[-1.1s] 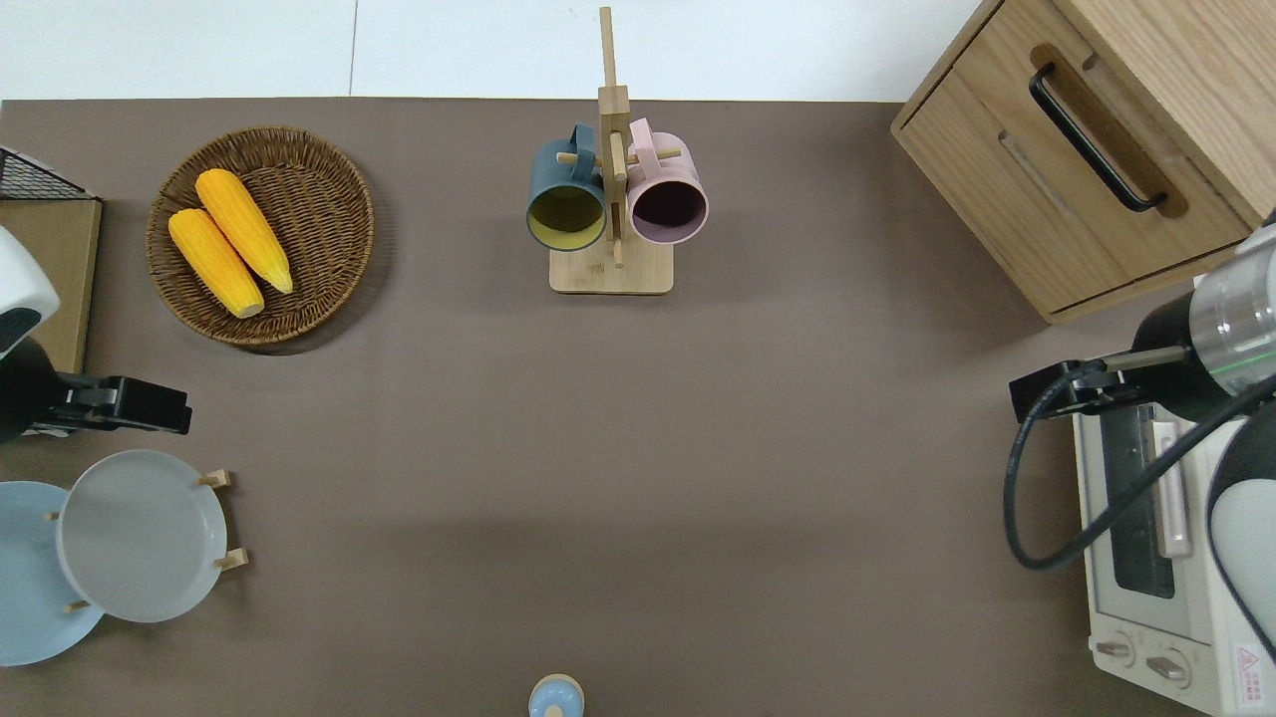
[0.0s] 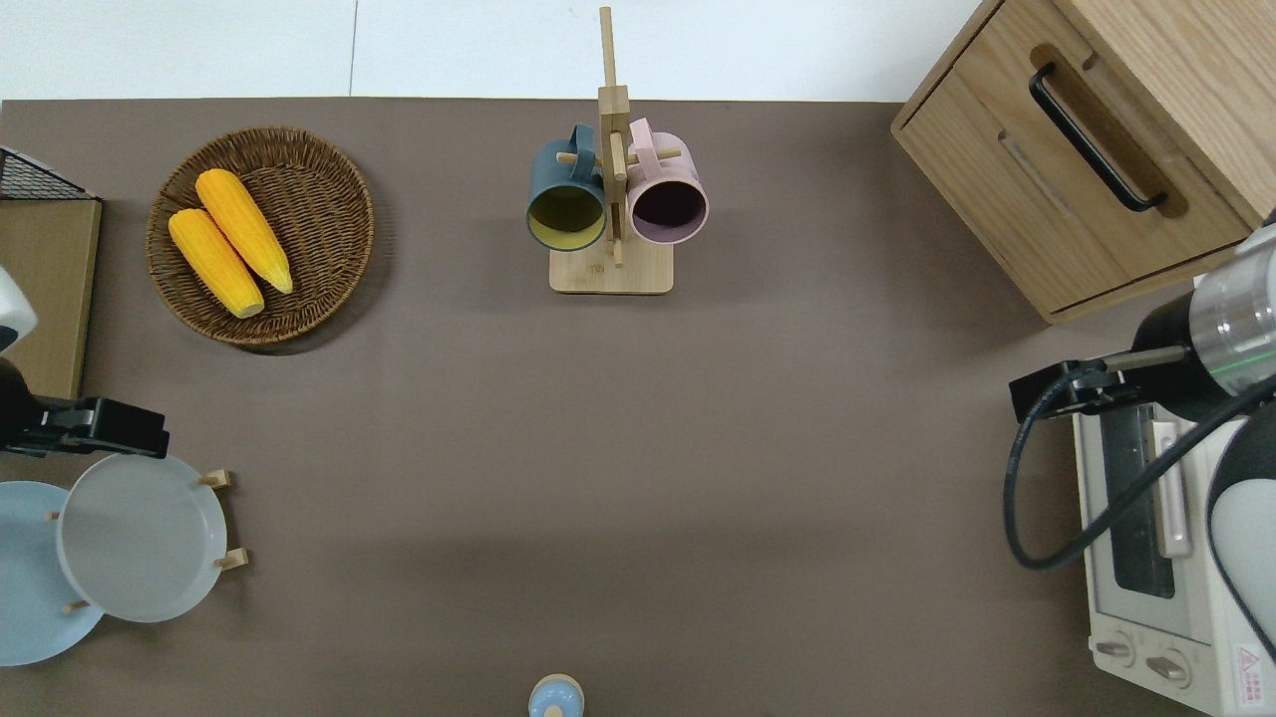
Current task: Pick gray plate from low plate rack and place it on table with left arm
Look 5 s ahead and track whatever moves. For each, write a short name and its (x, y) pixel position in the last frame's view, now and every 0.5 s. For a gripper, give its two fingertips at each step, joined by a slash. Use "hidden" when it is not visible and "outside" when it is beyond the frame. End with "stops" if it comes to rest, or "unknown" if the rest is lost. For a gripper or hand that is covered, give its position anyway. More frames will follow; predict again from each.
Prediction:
gray plate: (142, 536) (142, 536) (142, 536) (142, 536) (142, 536) (143, 535) (145, 534) (144, 532) (124, 532) (134, 526) (211, 512)
left gripper: (163, 424)/(168, 442) (128, 475)/(132, 491) (108, 492)/(112, 502) (121, 499)/(122, 507) (134, 505)/(133, 512) (136, 509)/(134, 515) (131, 511)/(127, 517) (131, 510)/(127, 516) (109, 507)/(107, 513) (98, 502)/(97, 508) (159, 492)/(163, 500)

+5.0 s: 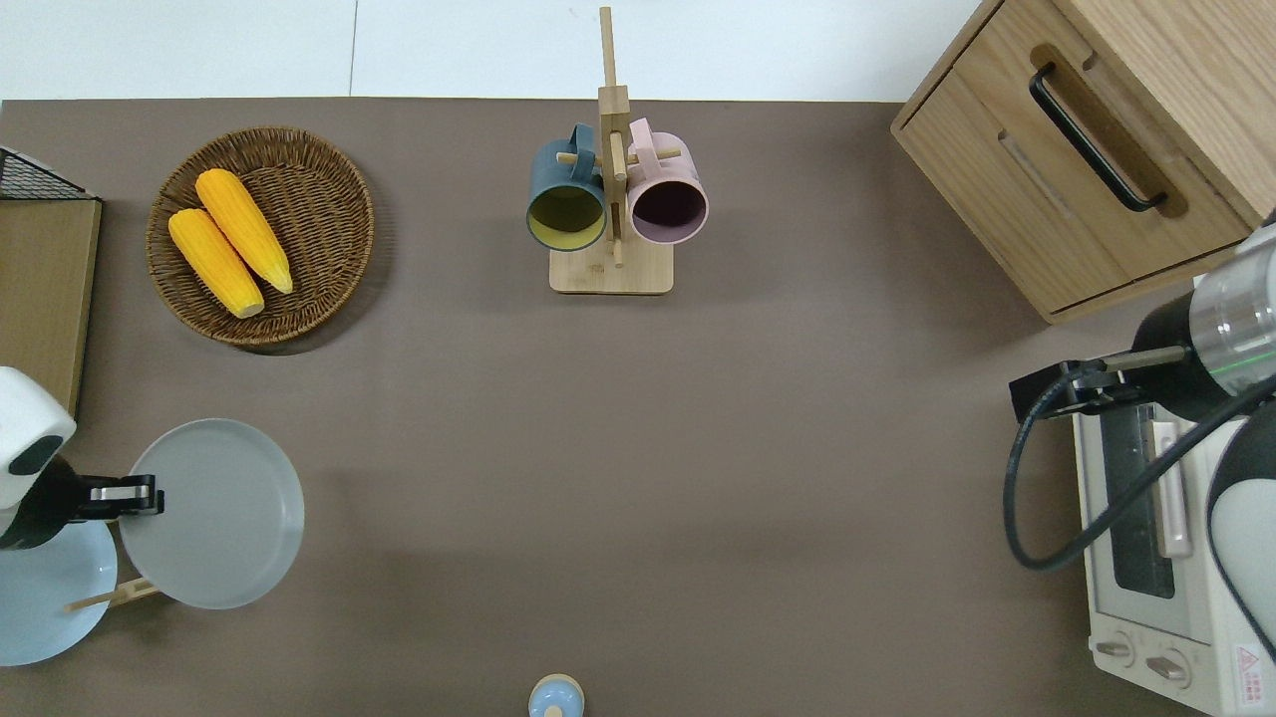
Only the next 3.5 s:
gray plate: (211, 512) (319, 506) (357, 506) (373, 510) (390, 513) (407, 514) stops
left gripper: (159, 492)/(163, 500) (270, 484)/(276, 490) (311, 482)/(313, 486) (327, 486)/(329, 490) (344, 489)/(346, 493) (352, 487)/(353, 493) (307, 464)/(311, 471) (257, 436)/(261, 446)

